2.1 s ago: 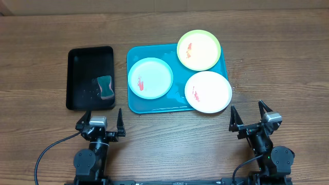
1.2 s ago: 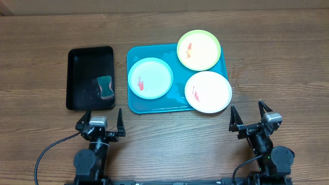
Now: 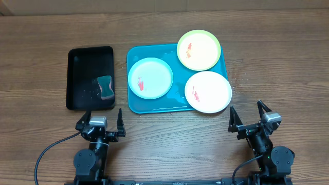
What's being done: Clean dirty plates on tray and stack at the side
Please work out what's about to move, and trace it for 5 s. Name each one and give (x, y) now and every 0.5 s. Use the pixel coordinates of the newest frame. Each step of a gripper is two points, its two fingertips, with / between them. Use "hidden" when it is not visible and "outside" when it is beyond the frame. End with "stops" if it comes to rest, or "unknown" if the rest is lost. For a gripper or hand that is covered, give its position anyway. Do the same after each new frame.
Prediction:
robot's left gripper: (92, 108)/(119, 109) (93, 109)/(120, 111) (80, 101)/(113, 103) (77, 65)/(113, 69) (113, 42)/(146, 52) (119, 51)/(150, 61) (117, 55)/(148, 58) (89, 64)/(116, 56) (96, 69)/(118, 61) (99, 67)/(111, 62) (100, 78)/(107, 75)
robot's right gripper: (231, 107)/(257, 101) (228, 109)/(253, 100) (233, 106)/(260, 95) (233, 77)/(258, 70) (219, 50)/(243, 48) (201, 61)/(222, 60) (195, 57)/(217, 58) (176, 58)/(191, 59) (171, 70)/(179, 70) (171, 78)/(172, 78) (171, 78)/(171, 78)

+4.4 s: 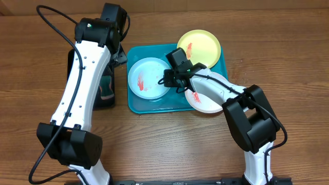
green and pink sponge: (105, 87) (105, 87) (105, 87) (106, 88) (106, 88) (106, 88) (107, 92) (106, 71) (142, 77) (154, 81) (157, 84)
robot's left gripper: (98, 68)/(114, 62) (101, 74)/(109, 71) (101, 87)/(109, 83) (102, 92)/(109, 90) (100, 88)/(106, 86) (105, 88)/(108, 87) (106, 90)/(106, 90) (108, 65)/(108, 65) (142, 74)/(142, 74) (150, 82)/(150, 82) (149, 83)/(150, 83)
robot's right gripper: (168, 79)/(173, 79) (171, 78)/(171, 78) (171, 78)/(171, 78) (171, 78)/(171, 78) (171, 77)/(171, 77) (171, 77)/(171, 77) (171, 77)/(171, 77) (176, 75)/(176, 75) stops

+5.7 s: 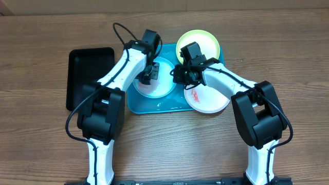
green and pink sponge: (145, 83) (156, 80) (148, 84) (147, 89) (151, 89) (142, 92) (159, 88) (149, 86) (138, 82) (137, 72) (136, 62)
light blue plate: (155, 78) (152, 81) (151, 84) (151, 85) (151, 82) (151, 83) (152, 82) (151, 81) (153, 78) (158, 72) (163, 66)
robot's left gripper: (147, 77)/(147, 77) (161, 74)/(161, 74) (138, 78)/(138, 78) (150, 91)/(150, 91) (154, 81)/(154, 81) (140, 89)/(140, 89) (168, 83)/(168, 83) (147, 80)/(147, 80) (133, 94)/(133, 94) (145, 59)/(145, 59) (133, 51)/(133, 51)
robot's right gripper: (176, 79)/(176, 79) (173, 81)/(173, 81) (171, 82)/(171, 82) (172, 81)/(173, 81) (173, 80)/(173, 80) (172, 81)/(172, 81) (174, 80)/(174, 80) (172, 82)/(172, 82) (172, 83)/(172, 83) (175, 88)/(175, 88) (188, 65)/(188, 65)

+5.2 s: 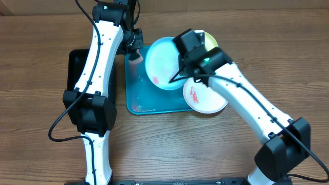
light blue plate: (166, 63) (174, 50) (180, 43) (167, 53) (199, 53) (224, 59) (248, 64) stops
robot's right gripper: (195, 63)/(195, 63) (195, 59)/(195, 59) (201, 53)/(201, 53) (193, 63)/(193, 63) (227, 59)/(227, 59) (274, 62)/(274, 62) (268, 75)/(268, 75) (263, 80)/(270, 86) (253, 71)/(261, 76) (229, 91)/(237, 94) (228, 94)/(228, 94)

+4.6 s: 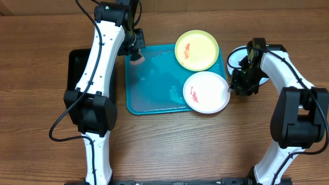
green and pink sponge: (137, 59) (137, 59) (137, 59) (136, 61) (138, 65) (141, 71) (148, 86) (150, 90) (149, 90) (151, 89) (156, 89)
white plate: (207, 92) (205, 89) (190, 94) (158, 86) (158, 87) (158, 88) (157, 87) (158, 85) (157, 84) (157, 87) (157, 87)
robot's left gripper: (135, 52)/(135, 52) (135, 52)/(135, 52) (135, 52)/(135, 52) (134, 54)/(134, 54) (135, 56)/(135, 56) (139, 63)/(139, 63) (148, 83)/(148, 83) (154, 92)/(154, 92) (142, 80)/(142, 80) (158, 91)/(158, 91) (148, 81)/(148, 81)
robot's right gripper: (229, 92)/(235, 94) (227, 94)/(227, 94) (212, 96)/(212, 96) (180, 91)/(180, 91) (180, 87)/(184, 88) (180, 90)/(180, 90) stops

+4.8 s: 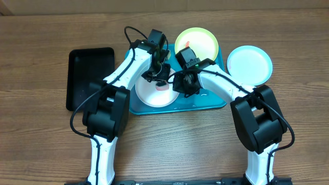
green and pink sponge: (162, 85) (147, 95) (163, 87) (161, 88) (156, 89) (147, 96) (163, 84) (140, 78) (137, 75) stops
white plate: (157, 86) (156, 89) (156, 87) (157, 86) (157, 86) (157, 88) (157, 87) (158, 88) (175, 82) (190, 73) (192, 64)
robot's left gripper: (161, 79)/(161, 79) (147, 92)/(148, 92) (161, 82)/(161, 82) (141, 92)/(141, 92) (156, 79)/(156, 79) (148, 93)/(148, 93) (159, 78)/(159, 78) (139, 71)/(139, 71) (137, 68)/(137, 68) (134, 67)/(134, 67) (134, 67)/(135, 67)
robot's right gripper: (180, 90)/(180, 90) (179, 91)/(179, 91) (179, 90)/(179, 90) (179, 91)/(179, 91) (180, 89)/(180, 89) (180, 90)/(180, 90) (180, 91)/(180, 91) (181, 92)/(181, 92) (196, 83)/(197, 83) (213, 75)/(213, 75) (213, 73)/(213, 73)

